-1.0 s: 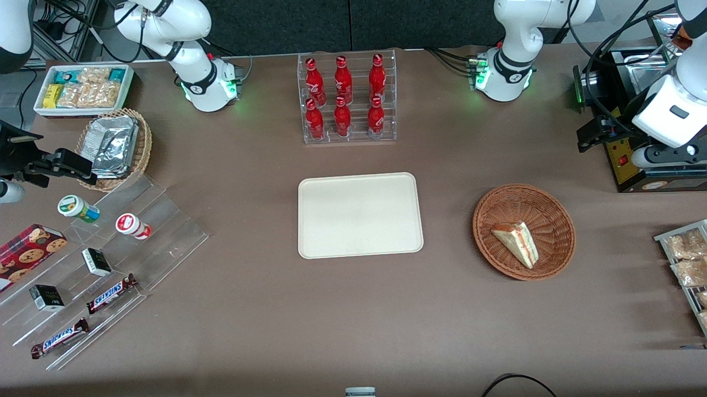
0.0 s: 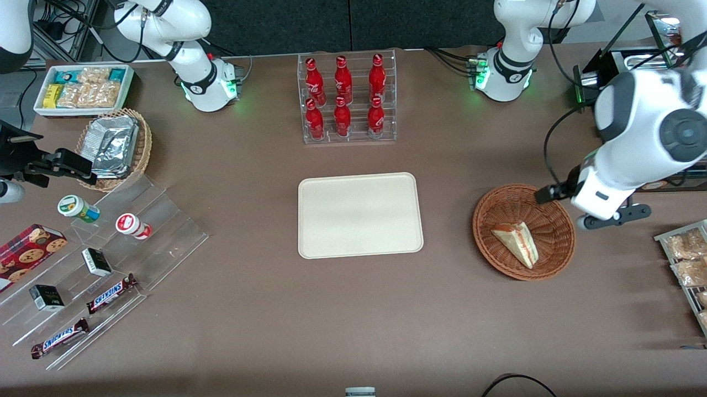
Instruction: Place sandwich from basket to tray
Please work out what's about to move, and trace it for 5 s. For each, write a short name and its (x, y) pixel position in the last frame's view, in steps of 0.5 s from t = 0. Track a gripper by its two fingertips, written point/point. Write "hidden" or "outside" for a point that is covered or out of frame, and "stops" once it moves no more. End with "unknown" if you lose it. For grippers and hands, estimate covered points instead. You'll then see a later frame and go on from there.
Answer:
triangular sandwich: (516, 243) (516, 243) (516, 244) (516, 245) (502, 243) (453, 233) (404, 222) (380, 223) (366, 227) (358, 228) (357, 225)
right gripper: (574, 221)/(593, 217) (541, 237)/(557, 230) (527, 244)/(542, 235) (523, 246)/(537, 237) (504, 245)/(519, 236) (451, 232)/(466, 227) (397, 219)/(413, 217) (373, 219)/(389, 218) (358, 223)/(375, 223) (358, 222)/(375, 222) (370, 217)/(389, 216)

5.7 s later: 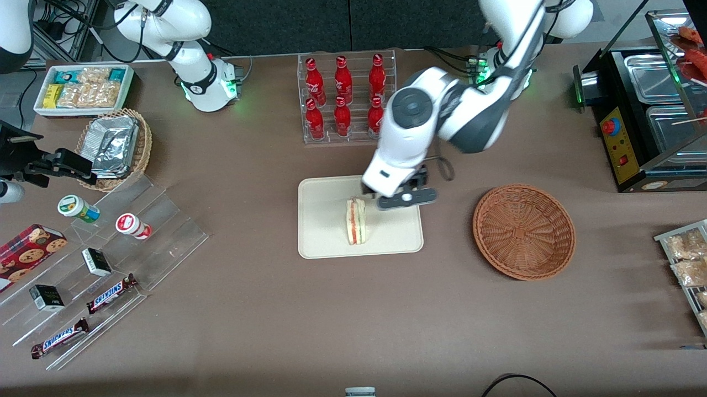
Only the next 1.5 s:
right gripper: (387, 210)/(408, 207) (477, 202)/(499, 199) (579, 190)/(601, 189) (624, 182)/(646, 182)

